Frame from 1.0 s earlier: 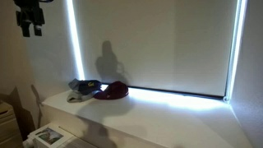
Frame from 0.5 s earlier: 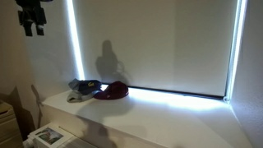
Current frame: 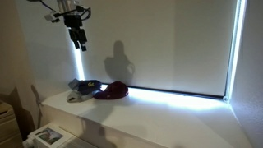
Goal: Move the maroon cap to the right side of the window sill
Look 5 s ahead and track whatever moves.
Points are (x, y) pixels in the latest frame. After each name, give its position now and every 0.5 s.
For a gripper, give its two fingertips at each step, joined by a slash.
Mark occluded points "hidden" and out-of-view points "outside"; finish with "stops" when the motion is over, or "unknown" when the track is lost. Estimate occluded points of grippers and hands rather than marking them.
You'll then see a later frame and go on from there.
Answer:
maroon cap: (113, 91) (113, 91) (113, 91) (113, 91) (113, 91) (113, 91) (113, 91) (114, 91) (114, 92) (118, 91) (137, 84)
gripper: (85, 50)/(78, 48) (89, 63)/(83, 59) (105, 68)/(101, 62) (110, 77)/(108, 70) (110, 85)/(108, 78) (112, 89)/(111, 83) (112, 94)/(111, 87) (113, 94)/(111, 88) (112, 93)/(112, 91) (113, 91)/(113, 91) (131, 79)/(131, 78)

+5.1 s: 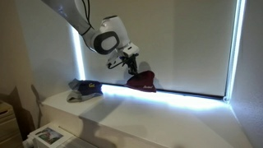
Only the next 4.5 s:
maroon cap: (143, 82) (177, 68) (207, 48) (232, 27) (210, 39) (211, 34) (216, 25) (185, 80) (189, 110) (189, 110)
gripper: (136, 77)/(137, 77) (164, 65)/(164, 65) (225, 29)/(224, 28) (221, 14)/(221, 13) (191, 32)/(191, 32) (218, 55)/(218, 54) (203, 22)/(202, 22) (187, 19)/(185, 15) stops

